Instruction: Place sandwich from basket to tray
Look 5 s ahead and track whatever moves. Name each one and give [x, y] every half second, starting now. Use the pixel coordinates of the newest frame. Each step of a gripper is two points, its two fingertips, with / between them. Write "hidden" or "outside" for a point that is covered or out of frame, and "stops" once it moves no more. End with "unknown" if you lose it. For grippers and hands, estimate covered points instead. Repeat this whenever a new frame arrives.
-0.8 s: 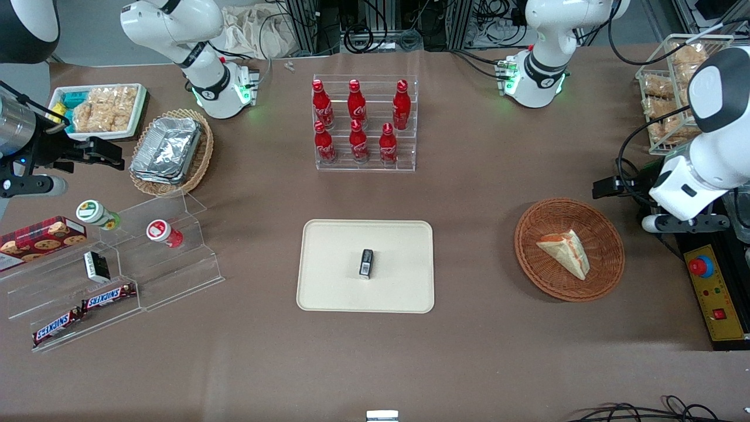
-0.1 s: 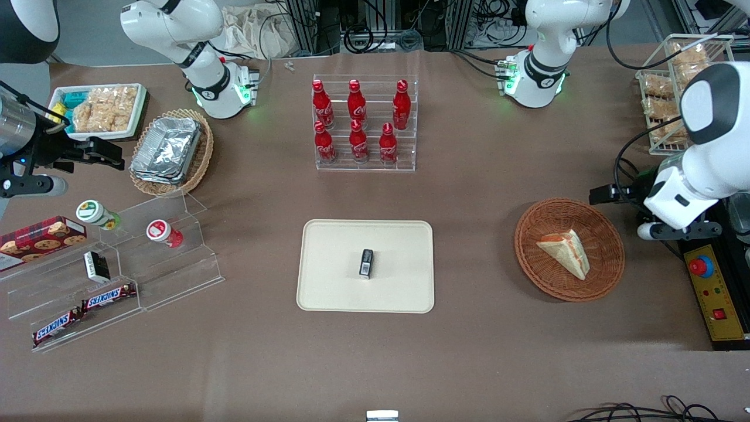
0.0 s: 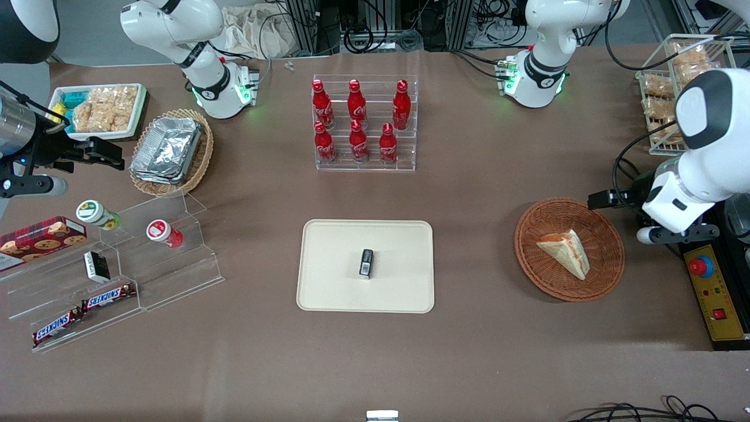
wrapped triangular sandwich: [566, 252] [566, 252] [566, 252] [566, 252] [566, 252] [569, 243] [575, 234] [532, 237] [459, 250] hidden hidden
gripper: [590, 212]/[627, 209] [585, 228]/[617, 220] [580, 245]/[603, 227] [569, 254]/[589, 234] [565, 256]/[580, 238] [569, 243]/[573, 238] [584, 226]/[588, 223] [534, 227]/[539, 225] [454, 235]/[460, 235] [414, 247]/[419, 247] [411, 254]/[417, 255]

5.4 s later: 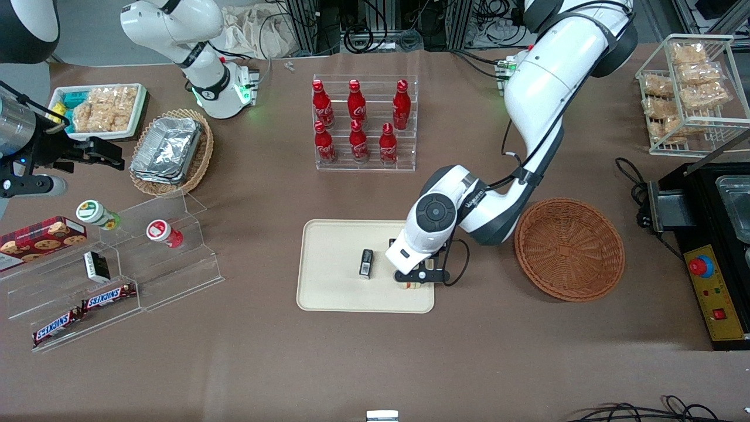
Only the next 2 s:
gripper: [404, 256]/[425, 256] [427, 257]/[462, 254] [498, 236]/[538, 235] [586, 219]/[630, 214] [607, 211]/[651, 205]

